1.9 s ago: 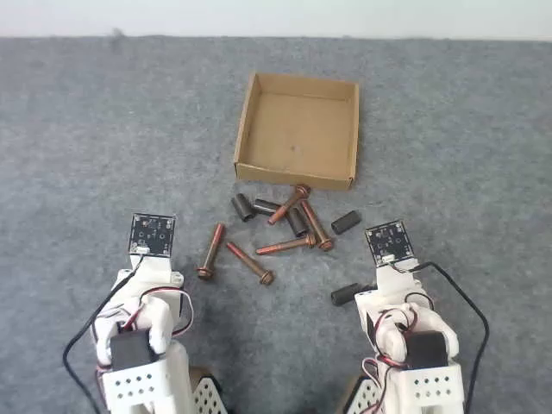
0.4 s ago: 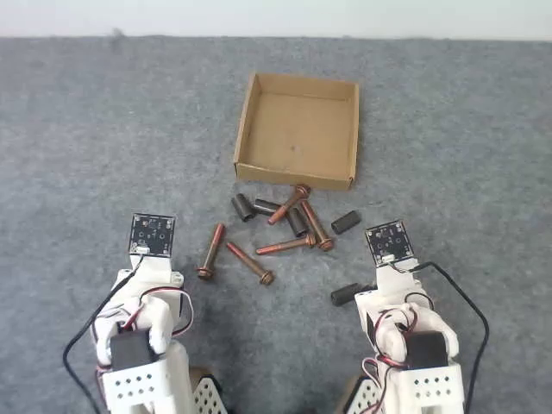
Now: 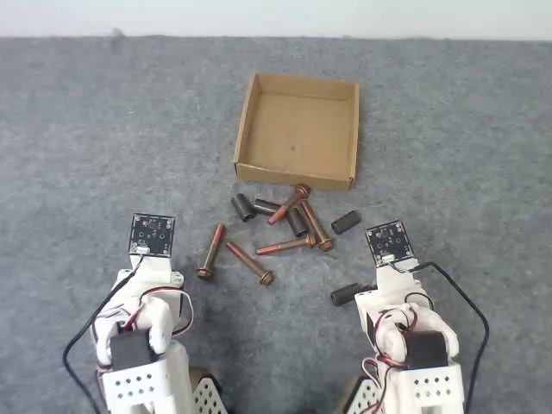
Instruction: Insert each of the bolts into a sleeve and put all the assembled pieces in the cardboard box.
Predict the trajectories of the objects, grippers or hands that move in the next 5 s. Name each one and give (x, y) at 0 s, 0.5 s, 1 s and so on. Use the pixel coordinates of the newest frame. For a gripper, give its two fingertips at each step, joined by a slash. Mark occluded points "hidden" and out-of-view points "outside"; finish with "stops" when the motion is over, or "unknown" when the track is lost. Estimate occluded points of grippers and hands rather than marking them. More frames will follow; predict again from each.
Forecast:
left gripper: (160, 285)/(168, 286) (160, 285)/(168, 286) (174, 285)/(182, 286) (172, 278)/(180, 280) (167, 262)/(175, 264) (152, 229)/(160, 229) (141, 210)/(151, 210) (147, 216)/(165, 213) (152, 223)/(179, 216) (154, 230)/(183, 223) (156, 236)/(187, 229)

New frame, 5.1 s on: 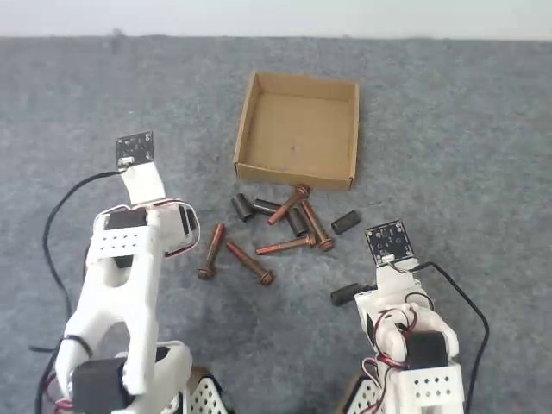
black sleeve: (346, 294) (331, 298) (321, 301) (321, 301) hidden hidden hidden hidden hidden hidden hidden
right gripper: (366, 289)/(373, 286) (348, 295)/(356, 291) (354, 303)/(360, 296) (343, 306)/(349, 295) (332, 312)/(336, 293) (323, 315)/(326, 291) (332, 293)/(340, 280) (362, 267)/(377, 261) (383, 260)/(400, 257) stops

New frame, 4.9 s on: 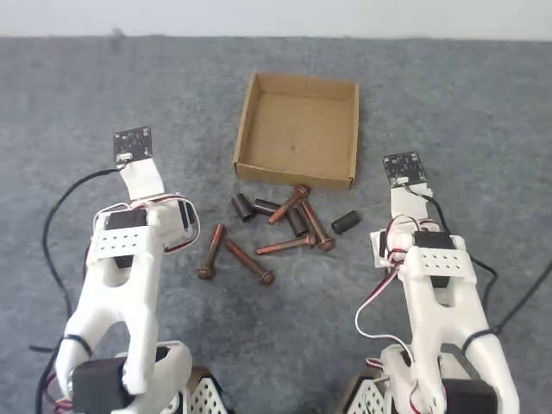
left gripper: (155, 231)/(186, 223) (155, 231)/(186, 223) (155, 231)/(186, 224) (161, 233)/(192, 227) (184, 236)/(214, 235) (207, 238)/(236, 243) (204, 254)/(231, 260) (195, 251)/(222, 256) (177, 252)/(198, 254) (172, 244)/(193, 242) (168, 235)/(187, 231)
right gripper: (385, 254)/(401, 252) (382, 262)/(398, 259) (381, 266)/(397, 263) stops

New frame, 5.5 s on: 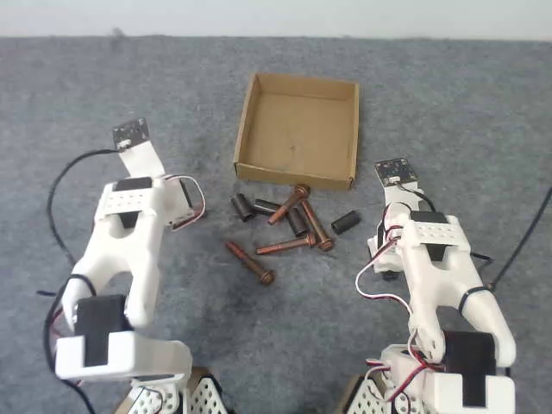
copper-coloured bolt: (182, 223) (180, 215) (181, 201) (187, 186) (189, 184) (188, 185) (183, 188) (187, 192) stops
left gripper: (164, 227)/(182, 219) (161, 223)/(176, 212) (165, 209)/(176, 195) (173, 187)/(183, 175) (172, 182)/(182, 170) (172, 182)/(183, 172) (172, 183)/(184, 176) (179, 184)/(192, 180) (185, 184)/(198, 182) stops

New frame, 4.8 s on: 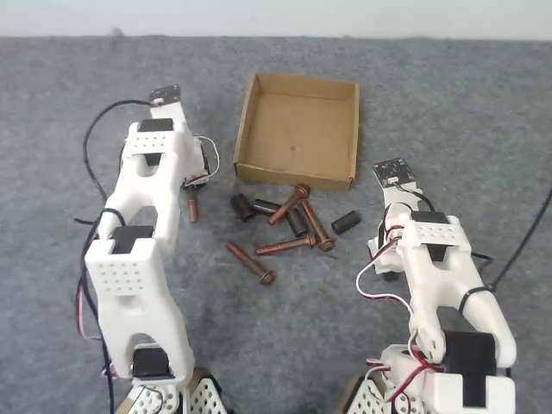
copper-coloured bolt: (191, 193) (191, 193) (190, 194) (189, 196) (188, 198) (188, 198) (188, 198) (188, 198) (188, 198) (194, 194) (219, 169)
black sleeve: (387, 266) (398, 255) (403, 237) (383, 187) (362, 137) (341, 152) (331, 182) (332, 191) (338, 193) (333, 203) (329, 207)
left gripper: (185, 187)/(198, 185) (185, 185)/(198, 184) (184, 184)/(197, 183) (183, 185)/(196, 184) (181, 187)/(194, 185) (181, 187)/(194, 185) (181, 187)/(194, 185) (181, 187)/(194, 185) (181, 187)/(194, 185) (187, 182)/(200, 181) (210, 158)/(224, 159)
right gripper: (379, 267)/(396, 264) (391, 255)/(407, 254) (395, 236)/(412, 236) (374, 185)/(392, 184) (353, 135)/(371, 132) (331, 150)/(351, 145) (322, 181)/(341, 175) (323, 189)/(343, 183) (328, 190)/(349, 185) (323, 200)/(345, 194) (319, 205)/(340, 199)

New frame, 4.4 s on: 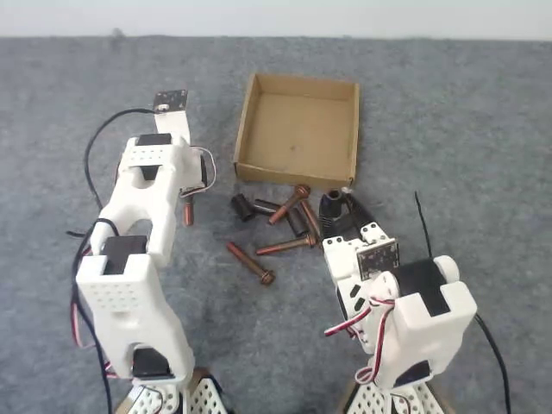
copper-coloured bolt: (189, 198) (214, 174) (240, 150) (261, 149) (284, 171) (285, 177) (287, 184) (289, 191) (291, 182) (293, 181) (296, 185)
black sleeve: (334, 202) (329, 206) (325, 210) (325, 210) (316, 214) (310, 214) (305, 214) stops
left gripper: (182, 187)/(195, 185) (206, 163)/(219, 163) (229, 139)/(243, 141) (254, 142)/(269, 146) (277, 166)/(292, 171) (278, 174)/(294, 178) (280, 181)/(296, 186) (281, 188)/(298, 193) (283, 179)/(299, 183) (285, 178)/(301, 182) (288, 182)/(303, 186)
right gripper: (324, 199)/(346, 193) (320, 204)/(341, 198) (315, 210)/(336, 203) (315, 210)/(336, 203) (307, 213)/(328, 205) (302, 214)/(322, 207) (297, 216)/(316, 208) stops

